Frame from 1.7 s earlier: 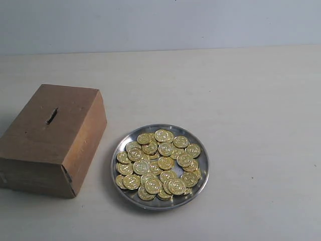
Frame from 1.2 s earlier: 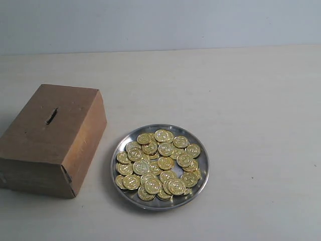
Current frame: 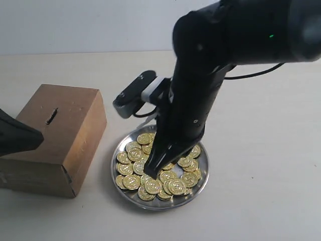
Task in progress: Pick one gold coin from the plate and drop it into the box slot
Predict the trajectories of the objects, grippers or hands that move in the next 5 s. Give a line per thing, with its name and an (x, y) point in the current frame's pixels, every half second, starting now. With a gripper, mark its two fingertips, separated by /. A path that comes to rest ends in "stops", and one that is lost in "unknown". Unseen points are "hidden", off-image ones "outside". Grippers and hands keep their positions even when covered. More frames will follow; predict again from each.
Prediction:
gold coin: (177, 186) (177, 186) (177, 186) (177, 187) (177, 187) (176, 187) (174, 185) (162, 178) (125, 180) (125, 189) (124, 197)
robot's left gripper: (39, 141)/(39, 142) (35, 124)/(47, 156) (36, 123)/(47, 155) (36, 122)/(48, 154) (36, 122)/(48, 154) (36, 122)/(48, 154) (36, 122)/(48, 154) (44, 119)/(47, 158) (71, 126)/(61, 162) (113, 157)/(95, 191) (118, 170)/(103, 195)
robot's right gripper: (170, 160)/(172, 157) (158, 191)/(175, 165) (163, 202)/(179, 177) (168, 200)/(183, 175) (167, 203)/(183, 178) (169, 199)/(180, 182) (167, 194)/(177, 177) (158, 179)/(167, 161) (130, 196)/(133, 171) (131, 211)/(131, 184) (132, 214)/(130, 188)

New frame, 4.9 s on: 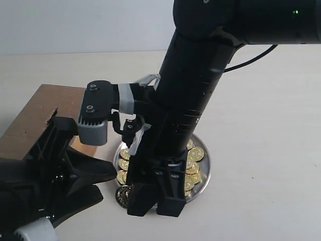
gold coin: (125, 196) (125, 197) (127, 197) (123, 199) (118, 200) (117, 199) (116, 197) stops
robot's left gripper: (117, 170)/(102, 195) (121, 174)/(106, 199) (126, 176)/(111, 201) (130, 189)/(114, 214) (131, 187)/(115, 212) (134, 180)/(120, 207) (126, 178)/(118, 196) (116, 180)/(108, 201) (116, 180)/(109, 198) (112, 187)/(112, 189) (112, 188)/(111, 190)
robot's right gripper: (132, 213)/(131, 187) (132, 216)/(129, 189) (133, 215)/(129, 188) (129, 215)/(126, 187) (127, 215)/(125, 188) (123, 213)/(122, 185) (121, 210)/(120, 183) (122, 211)/(121, 184) stops

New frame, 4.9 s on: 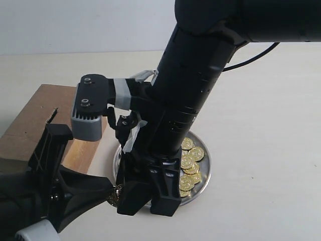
gold coin: (116, 196) (92, 163) (52, 109) (51, 111) (50, 112) (49, 113) hidden hidden hidden hidden hidden
robot's left gripper: (112, 188)/(111, 189) (110, 195)/(109, 196) (51, 109)/(52, 111) (39, 100)/(40, 100) (43, 116)/(44, 116) (41, 121)/(49, 122) (33, 88)/(37, 89) outside outside outside outside
robot's right gripper: (122, 212)/(121, 185) (128, 209)/(126, 182) (141, 138)/(147, 119) (156, 154)/(166, 140) (161, 157)/(171, 142) (159, 160)/(174, 140) (164, 127)/(166, 124) outside outside (319, 152)/(320, 152) (313, 161)/(313, 161)

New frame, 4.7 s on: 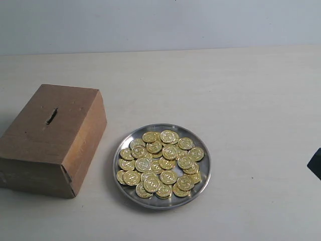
robot's right gripper: (314, 160)/(314, 159) (313, 161)/(313, 161) outside outside outside outside stops

